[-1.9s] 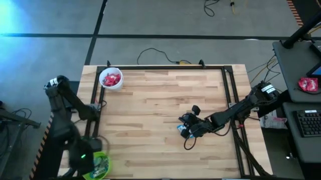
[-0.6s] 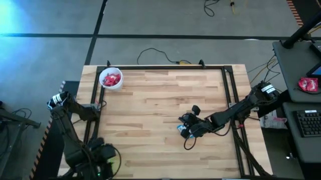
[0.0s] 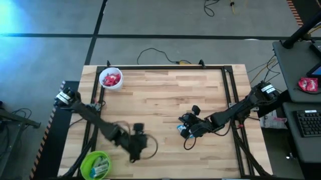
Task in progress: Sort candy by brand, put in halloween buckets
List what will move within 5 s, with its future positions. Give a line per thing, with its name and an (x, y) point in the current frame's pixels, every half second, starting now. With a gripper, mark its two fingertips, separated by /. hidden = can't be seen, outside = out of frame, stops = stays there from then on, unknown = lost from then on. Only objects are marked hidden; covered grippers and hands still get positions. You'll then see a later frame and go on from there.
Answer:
blue and white candy bar: (187, 134) (187, 134) (187, 134) (187, 133) (181, 133) (161, 133) (163, 134) (164, 135) (162, 134) (145, 141) (116, 154)
blue and white candy bar: (184, 129) (184, 129) (184, 129) (184, 129) hidden (159, 126) (156, 123) (154, 120) stops
robot's left gripper: (148, 139)/(147, 146) (172, 128)/(172, 136) (184, 127)/(185, 134) (191, 127)/(192, 135) (182, 129)/(183, 134) (158, 118)/(160, 124) (155, 124)/(155, 131) (163, 132)/(163, 139) (161, 134)/(161, 138) (150, 140)/(149, 143) (112, 150)/(112, 154)

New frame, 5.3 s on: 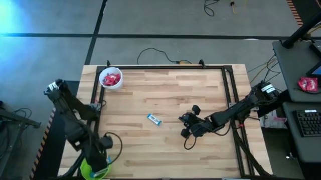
blue and white candy bar: (103, 162) hidden hidden (100, 169) stops
robot's left gripper: (102, 157)/(102, 160) (99, 165)/(101, 170) (100, 159)/(101, 166) (150, 138)/(149, 144) (159, 118)/(158, 123) (157, 116)/(154, 124) (157, 119)/(154, 125) stops

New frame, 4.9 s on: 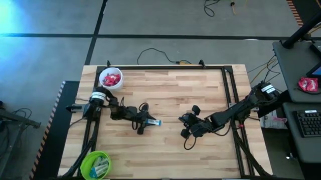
blue and white candy bar: (153, 122) (147, 123) (131, 145) (114, 162) (102, 170) hidden hidden hidden (100, 164) stops
robot's left gripper: (155, 119)/(154, 123) (151, 122)/(150, 125) (142, 139)/(141, 142) (111, 171)/(110, 175) (100, 165)/(100, 169) (98, 158)/(100, 165) (118, 143)/(118, 151) (137, 121)/(137, 129) (141, 111)/(143, 117) (136, 104)/(137, 111) (130, 101)/(130, 108)

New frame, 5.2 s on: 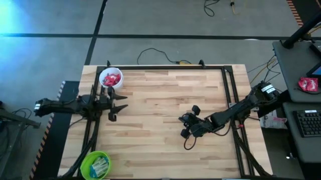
robot's left gripper: (128, 98)/(128, 105) (126, 100)/(126, 105) (128, 103)/(129, 107) stops
robot's right gripper: (178, 118)/(179, 118) (178, 118)/(178, 118) (178, 118)/(178, 118) (178, 117)/(178, 117) (178, 119)/(178, 119) (178, 117)/(178, 116) (190, 98)/(190, 95) (203, 104)/(203, 101) (206, 111)/(205, 107) (202, 111)/(202, 108) (201, 112)/(200, 109)

